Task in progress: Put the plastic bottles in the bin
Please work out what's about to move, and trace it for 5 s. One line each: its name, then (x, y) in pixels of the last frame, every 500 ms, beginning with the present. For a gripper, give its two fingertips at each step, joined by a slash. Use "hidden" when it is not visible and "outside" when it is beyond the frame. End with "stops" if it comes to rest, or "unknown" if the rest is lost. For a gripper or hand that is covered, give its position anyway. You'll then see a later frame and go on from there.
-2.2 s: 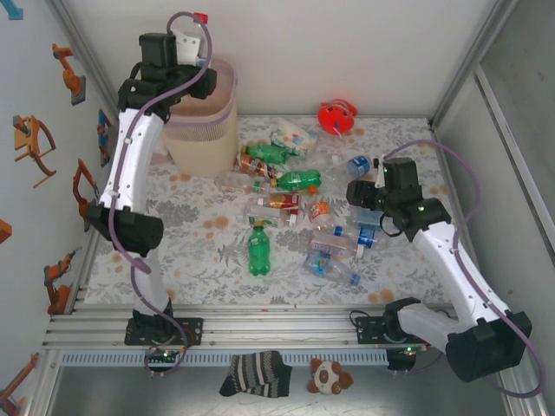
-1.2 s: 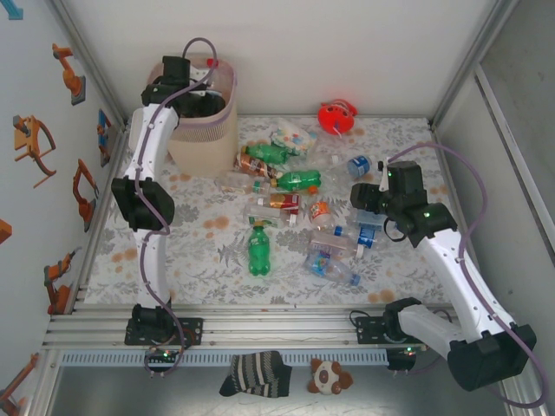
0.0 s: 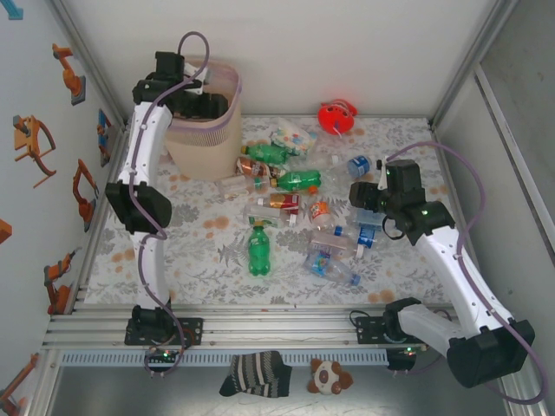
clear bottle with colourful blue label: (331, 269) (331, 269) (331, 269) (331, 269) (331, 269) (332, 272) (334, 277) (329, 273) (321, 251) (314, 217) (291, 176)
robot's left gripper: (210, 109)/(227, 110) (208, 97)/(225, 100) (202, 149)/(221, 153) (189, 177)/(209, 183) (188, 173)/(207, 179) (188, 173)/(207, 179) (188, 173)/(207, 179) (188, 173)/(207, 179) (195, 170)/(214, 177) (202, 147)/(222, 159) (220, 144)/(235, 166)
robot's right gripper: (355, 190)/(379, 193) (355, 191)/(379, 193) (352, 197)/(375, 200) (332, 233)/(353, 231) (311, 265)/(330, 254) (304, 274)/(321, 257) (305, 276)/(320, 261) (305, 271)/(316, 260) (287, 228)/(302, 219) (285, 179)/(302, 171) (273, 156)/(288, 146)

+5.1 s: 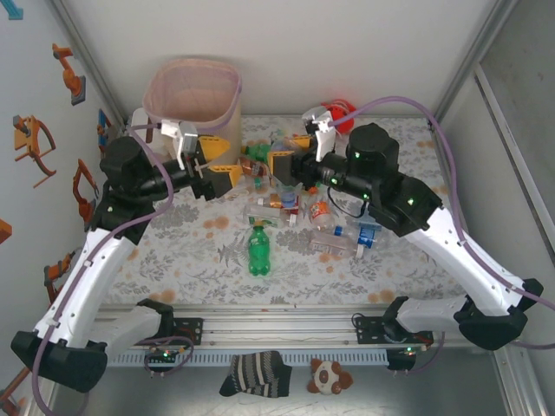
clear bottle with colourful blue label: (286, 168) (271, 172) (267, 172) (267, 172) (270, 173) (270, 171) (239, 132) (195, 91) (182, 80) (188, 93) hidden
robot's left gripper: (229, 146)/(240, 171) (258, 158)/(254, 196) (284, 168)/(279, 198) (286, 163)/(283, 189) (286, 167)/(284, 186) (285, 165)/(285, 183) (249, 121)/(259, 133) (195, 74)/(210, 79) (175, 65)/(188, 62) (175, 81)/(187, 76) (180, 101)/(190, 97)
robot's right gripper: (270, 156)/(284, 146) (262, 159)/(269, 145) (258, 160)/(263, 146) (259, 162)/(263, 147) (260, 164)/(266, 149) (276, 166)/(290, 143) (314, 165)/(335, 144) (318, 167)/(340, 147) (326, 168)/(347, 148) stops

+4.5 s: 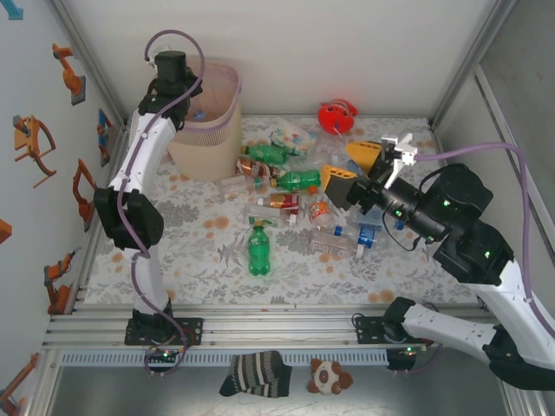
robot's left gripper: (175, 81)/(187, 76) (180, 102)/(191, 97) (179, 117)/(200, 107) (175, 102)/(197, 91) (182, 83)/(207, 76) (204, 115)/(229, 114) (225, 173)/(249, 174) (237, 213)/(263, 213) (243, 238)/(268, 237) (247, 242)/(271, 242) (246, 245)/(269, 245)
robot's right gripper: (324, 167)/(346, 148) (323, 167)/(345, 149) (327, 169)/(349, 152) (334, 165)/(361, 152) (328, 165)/(358, 157) (318, 169)/(348, 161) (319, 175)/(347, 169) (318, 184)/(345, 179) (321, 187)/(348, 182) stops

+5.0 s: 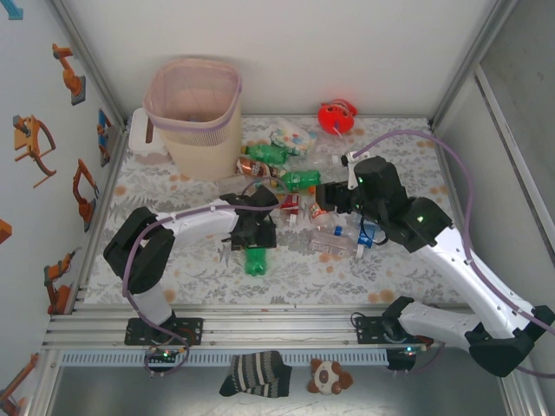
green plastic bottle: (256, 250) (255, 250) (252, 248) (249, 231) (228, 176) (208, 121) (198, 87) (205, 92) (212, 102) hidden hidden
robot's left gripper: (246, 245)/(269, 245) (246, 246)/(266, 246) (244, 245)/(262, 245) (240, 228)/(258, 228) (219, 184)/(238, 184) (192, 118)/(212, 118) (188, 77)/(208, 80) (202, 86)/(219, 90) (210, 110)/(225, 113) (213, 121)/(228, 122) (213, 125)/(228, 126)
robot's right gripper: (321, 188)/(348, 183) (321, 188)/(348, 184) (320, 188)/(347, 184) (319, 189)/(346, 184) (320, 188)/(347, 184) (323, 182)/(351, 178) (326, 177)/(353, 174) (328, 178)/(355, 176) stops

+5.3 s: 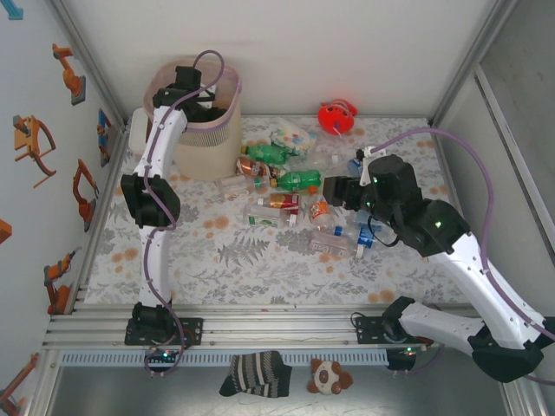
grape-label bottle with white cap: (336, 245) (336, 245) (336, 245) (336, 245) (336, 245) (336, 245) (336, 245) (336, 244) (337, 244) (341, 239) (341, 212)
robot's left gripper: (210, 125)/(229, 126) (204, 113)/(226, 114) (198, 90)/(220, 91) (193, 100)/(215, 102) (193, 135)/(215, 137) (194, 148)/(215, 148) (196, 151)/(217, 150) (197, 152)/(217, 151) (198, 152)/(219, 152) (203, 153)/(223, 153) (225, 150)/(242, 153)
robot's right gripper: (329, 181)/(355, 181) (327, 181)/(354, 180) (330, 178)/(357, 177) (332, 181)/(359, 184) (332, 205)/(350, 224) (334, 229)/(344, 250) (335, 231)/(343, 253) (337, 235)/(344, 255) (338, 241)/(342, 253) (345, 237)/(349, 249) (353, 192)/(362, 202)

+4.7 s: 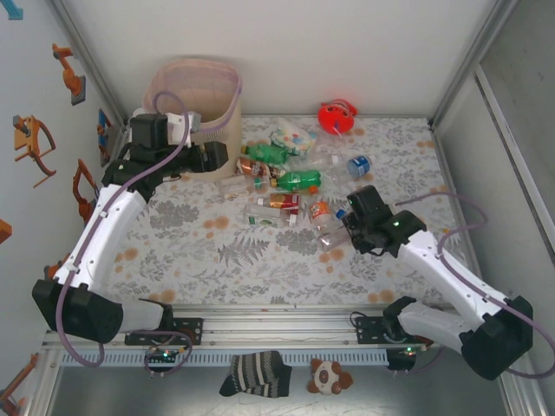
grape-label bottle with white cap: (343, 233) (339, 198) (327, 178) (313, 177) (310, 180) (308, 181) (298, 172) (269, 135) (225, 88) (192, 71) (183, 81)
robot's left gripper: (208, 151)/(227, 152) (237, 148)/(252, 153) (268, 153)/(278, 166) (295, 169)/(297, 194) (306, 185)/(303, 204) (305, 190)/(302, 203) (298, 184)/(297, 197) (266, 140)/(272, 150) (216, 100)/(227, 105) (182, 74)/(194, 78) (173, 85)/(184, 90)
robot's right gripper: (348, 223)/(354, 235) (349, 182)/(360, 188) (319, 170)/(329, 168) (312, 174)/(318, 163) (306, 184)/(310, 170) (305, 186)/(309, 172) (307, 187)/(316, 168) (316, 184)/(328, 166) stops

